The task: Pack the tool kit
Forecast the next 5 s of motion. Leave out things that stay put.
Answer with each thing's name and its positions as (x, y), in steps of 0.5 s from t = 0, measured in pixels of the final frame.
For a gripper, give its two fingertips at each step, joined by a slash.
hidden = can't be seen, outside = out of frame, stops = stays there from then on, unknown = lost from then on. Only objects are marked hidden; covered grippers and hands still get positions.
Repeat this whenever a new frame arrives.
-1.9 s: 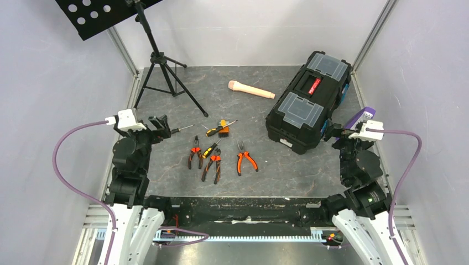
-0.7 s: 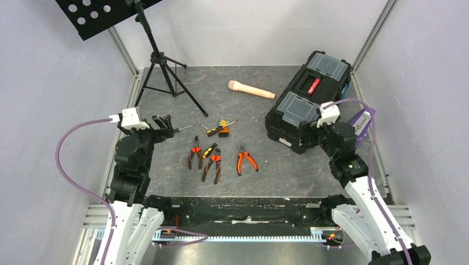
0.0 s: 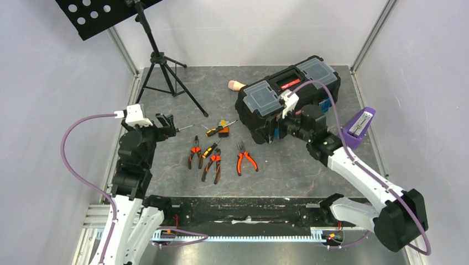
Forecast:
black toolbox with blue latches: (287, 99) (287, 99) (287, 99) (287, 99) (287, 104) (284, 109) (283, 111) (284, 112) (288, 116) (291, 120) (290, 122)
robot's left gripper: (151, 119)/(171, 115) (191, 115)/(208, 114) (235, 110)/(249, 107) (243, 108)/(257, 104) (242, 101)/(257, 98) (243, 82)/(258, 81) (238, 73)/(255, 74) (228, 90)/(244, 88) (246, 106)/(261, 104) (253, 98)/(268, 96) (244, 98)/(258, 95)
robot's right gripper: (258, 129)/(272, 116) (311, 73)/(332, 71) (321, 71)/(338, 73) (322, 65)/(339, 67) (321, 85)/(339, 88) (314, 111)/(333, 114) (312, 111)/(334, 112) (296, 76)/(313, 70) (292, 95)/(307, 89) (298, 109)/(317, 105) (298, 105)/(317, 102)

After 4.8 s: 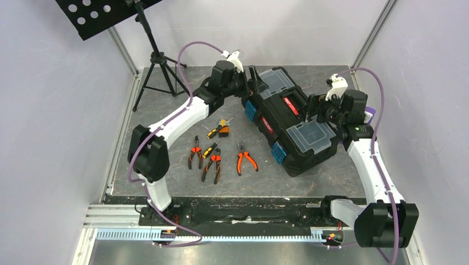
robot's left gripper: (253, 89)/(267, 87) (234, 115)/(247, 110) (241, 127)/(253, 121) (247, 130)/(257, 123) (253, 131)/(264, 124) (255, 118)/(263, 109) (248, 106)/(256, 97) (251, 116)/(260, 108) (256, 121)/(262, 113) (260, 120)/(262, 114) (264, 106)/(265, 102)
robot's right gripper: (299, 110)/(318, 106) (300, 97)/(317, 94) (299, 102)/(308, 100) (301, 101)/(308, 101) (302, 100)/(310, 100) (306, 104)/(313, 103) (300, 106)/(310, 104) stops

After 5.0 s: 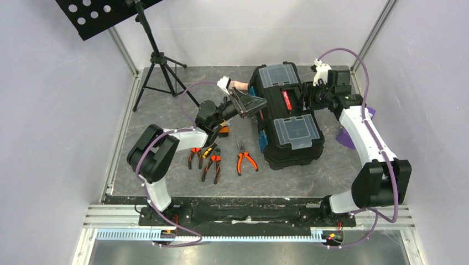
robot's left gripper: (265, 104)/(265, 100) (252, 123)/(254, 118) (257, 130)/(260, 124) (261, 126)/(263, 123) (263, 126)/(264, 122) (260, 129)/(263, 126) (263, 124)/(266, 122) (260, 99)/(267, 94) (247, 117)/(255, 109) (260, 109)/(265, 102) (269, 113)/(272, 108)
robot's right gripper: (298, 106)/(307, 104) (297, 105)/(306, 104) (297, 105)/(306, 103) (298, 104)/(306, 103) (298, 103)/(307, 102) (295, 104)/(304, 102) (300, 101)/(308, 101) (300, 102)/(307, 102) (304, 101)/(311, 101) stops

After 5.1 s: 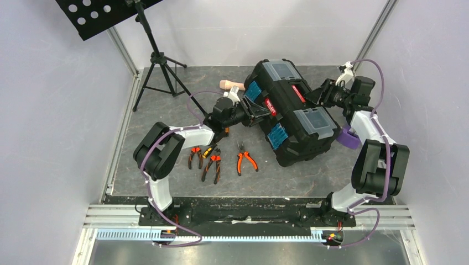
black toolbox with blue latches: (292, 112) (291, 112) (289, 111) (289, 110) (289, 108) (287, 117) (288, 121) (289, 122) (289, 122) (289, 122) (283, 122)
beige toy microphone: (243, 87) (243, 87) (243, 87) (239, 86) (226, 84) (216, 79) (214, 83) (215, 89) stops
robot's left gripper: (268, 116)/(271, 112) (262, 121)/(266, 116) (250, 105)/(257, 98) (243, 124)/(250, 115) (261, 104)/(266, 97) (263, 103)/(267, 97) (261, 114)/(266, 107) (255, 125)/(263, 117) (254, 113)/(267, 108) (265, 130)/(275, 126) (259, 129)/(272, 124)
robot's right gripper: (304, 100)/(310, 101) (299, 98)/(306, 98) (301, 97)/(307, 97) (302, 96)/(308, 97) (301, 118)/(303, 119) (301, 128)/(304, 129) (305, 129)/(308, 130) (315, 111)/(322, 112) (315, 98)/(325, 100) (307, 102)/(315, 104) (295, 97)/(302, 97)

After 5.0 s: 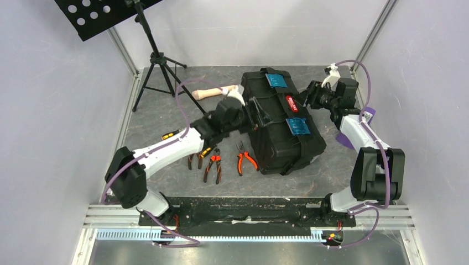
robot's left gripper: (258, 124)/(271, 119) (243, 99)/(258, 93) (245, 99)/(259, 93) (246, 99)/(260, 93) (246, 100)/(258, 94) (247, 102)/(258, 95) (250, 102)/(260, 95) (250, 103)/(260, 95) (250, 103)/(260, 95) (246, 105)/(256, 97) (246, 100)/(259, 92)
robot's right gripper: (294, 98)/(302, 98) (293, 98)/(302, 97) (276, 77)/(288, 71) (267, 81)/(279, 75) (270, 82)/(277, 78) (274, 80)/(282, 78) (278, 79)/(284, 76) (279, 77)/(283, 74) (279, 75)/(283, 72) (356, 8)/(363, 8) (308, 68)/(322, 64)

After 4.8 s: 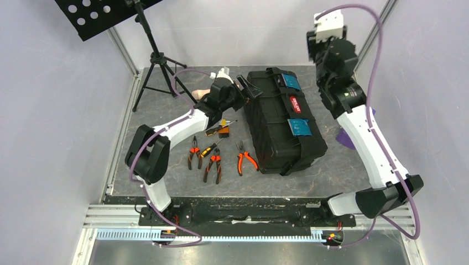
black toolbox with blue latches: (284, 122) (284, 122) (284, 122) (284, 122) (284, 122) (285, 122) (288, 121) (291, 121) stops
orange long-nose pliers: (245, 159) (245, 159) (245, 159) (245, 159) (245, 159) (245, 159) (244, 160) (241, 163) (238, 165) (234, 165) (234, 165)
robot's left gripper: (248, 101)/(259, 92) (242, 115)/(257, 110) (248, 134)/(265, 133) (256, 123)/(273, 121) (259, 126)/(276, 124) (264, 131)/(280, 130) (268, 135)/(279, 131) (272, 135)/(281, 131) (247, 158)/(257, 153) (246, 130)/(261, 124) (282, 99)/(295, 101)
robot's right gripper: (321, 37)/(336, 34) (302, 92)/(315, 88) (296, 122)/(306, 117) (292, 123)/(302, 117) (291, 127)/(299, 122) (293, 127)/(301, 122) (302, 125)/(308, 122) (310, 123)/(314, 121) (363, 83)/(367, 83) (326, 98)/(338, 95) (329, 114)/(342, 111)

